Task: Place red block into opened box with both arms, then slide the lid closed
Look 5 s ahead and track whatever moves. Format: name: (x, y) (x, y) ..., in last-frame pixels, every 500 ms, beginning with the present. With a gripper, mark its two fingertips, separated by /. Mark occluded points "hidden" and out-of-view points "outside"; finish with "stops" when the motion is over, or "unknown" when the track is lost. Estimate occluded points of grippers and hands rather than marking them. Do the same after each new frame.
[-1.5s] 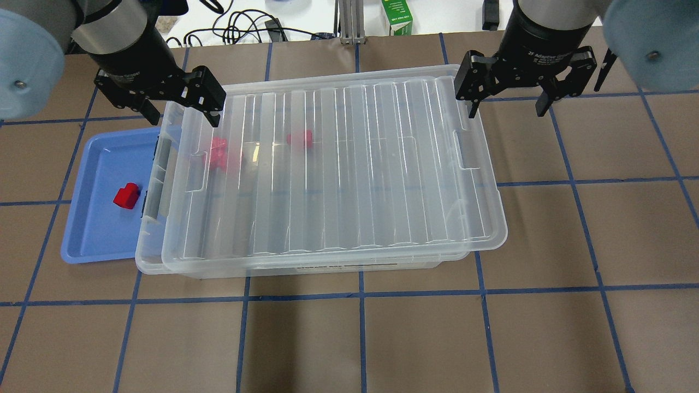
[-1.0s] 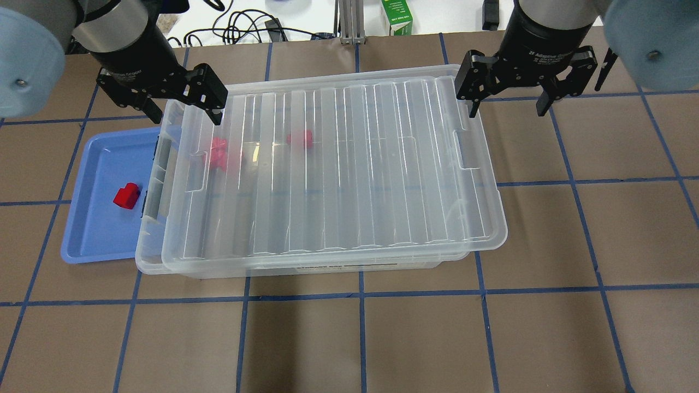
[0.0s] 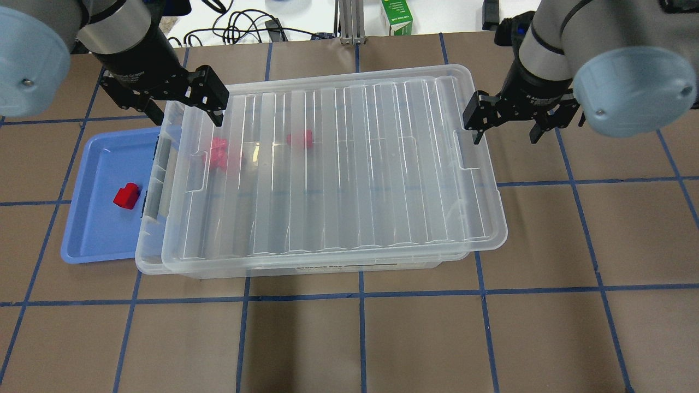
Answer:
clear plastic lid: (331, 167) (337, 167) (344, 166) (371, 164) (417, 162) (426, 162) stops
robot's left gripper: (164, 121)/(218, 121) (166, 122)/(220, 123) (162, 121)/(217, 122) (159, 119)/(214, 120) (159, 115)/(214, 117) (161, 118)/(215, 120) (158, 118)/(213, 120) (116, 115)/(170, 121) (68, 135)/(113, 140) (69, 158)/(106, 164) (106, 178)/(136, 184)
robot's right gripper: (479, 137)/(532, 137) (475, 160)/(523, 160) (488, 157)/(537, 155) (530, 152)/(581, 151) (570, 154)/(623, 151) (573, 151)/(626, 149) (550, 122)/(606, 119) (489, 103)/(550, 103) (469, 107)/(529, 108) (474, 101)/(535, 103) (479, 92)/(540, 93)

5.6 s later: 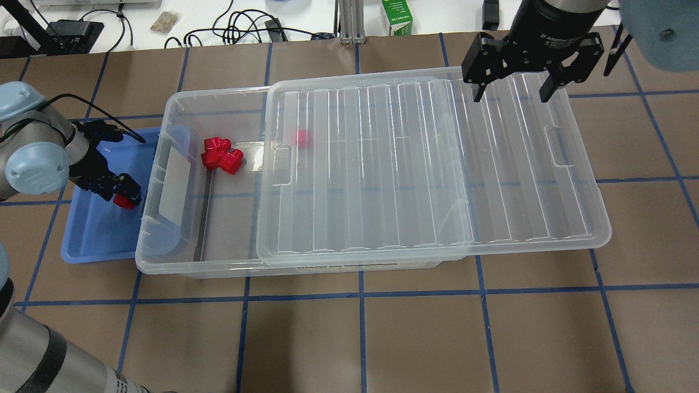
red block: (127, 196) (128, 196) (101, 163) (105, 122) (180, 125) (205, 156) (214, 179) (219, 194) (223, 202) (224, 208) (225, 211)
robot's left gripper: (108, 196)/(138, 201) (118, 204)/(132, 206) (93, 175)/(106, 177) (96, 120)/(112, 122) (170, 131)/(187, 132) (199, 164)/(214, 166) (207, 186)/(221, 187) (212, 202)/(226, 203) (215, 204)/(229, 206) (187, 165)/(227, 169) (175, 131)/(222, 135)
robot's right gripper: (479, 95)/(540, 96) (479, 96)/(540, 97) (479, 96)/(540, 97) (479, 96)/(540, 97) (479, 97)/(540, 98) (479, 97)/(540, 98) (479, 97)/(540, 98) (479, 97)/(540, 98) (498, 93)/(559, 93) (557, 90)/(619, 88) (621, 105)/(678, 101)

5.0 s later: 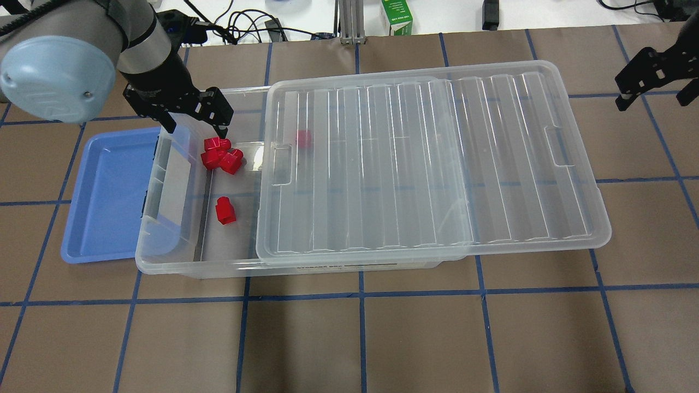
clear plastic lid: (426, 162) (426, 162) (424, 162) (390, 163) (355, 165) (335, 167) (326, 168) stops
robot's right gripper: (621, 106)/(678, 102) (602, 143)/(652, 140) (593, 154)/(642, 151) (568, 152)/(616, 149) (523, 151)/(570, 147) (494, 152)/(540, 149) (489, 151)/(535, 149) (502, 122)/(553, 119) (501, 95)/(563, 95) (484, 98)/(546, 98) (481, 97)/(543, 97)

